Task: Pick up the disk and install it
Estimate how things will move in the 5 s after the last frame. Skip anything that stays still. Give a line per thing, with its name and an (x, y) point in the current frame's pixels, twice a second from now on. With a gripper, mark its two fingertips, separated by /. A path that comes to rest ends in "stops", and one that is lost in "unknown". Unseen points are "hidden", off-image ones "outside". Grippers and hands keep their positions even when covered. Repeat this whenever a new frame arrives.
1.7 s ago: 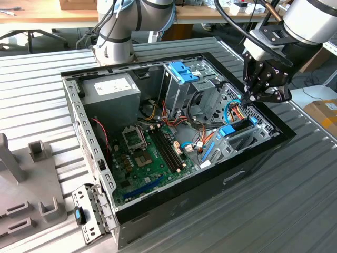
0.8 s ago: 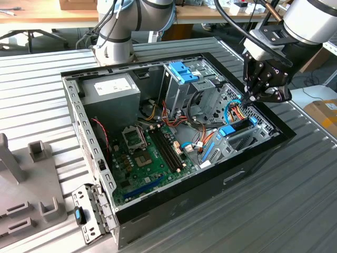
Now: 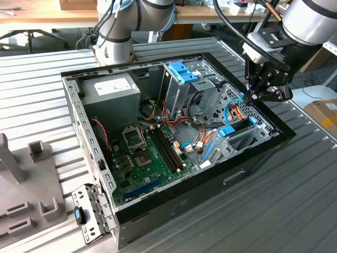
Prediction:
gripper: (248, 99)/(248, 99) (247, 100)/(247, 100) (249, 104)/(250, 104) (249, 107)/(249, 107) (248, 108)/(248, 109) (245, 110)/(245, 111) (243, 112)/(243, 113) (241, 115)/(241, 116) stops

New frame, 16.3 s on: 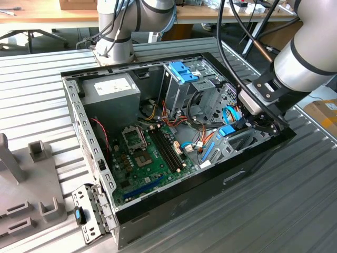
gripper: (242, 123)/(242, 123) (242, 123)/(242, 123) (241, 122)/(242, 124) (241, 121)/(243, 124) (240, 115)/(242, 118) (240, 113)/(243, 116) (241, 113)/(243, 116) stops

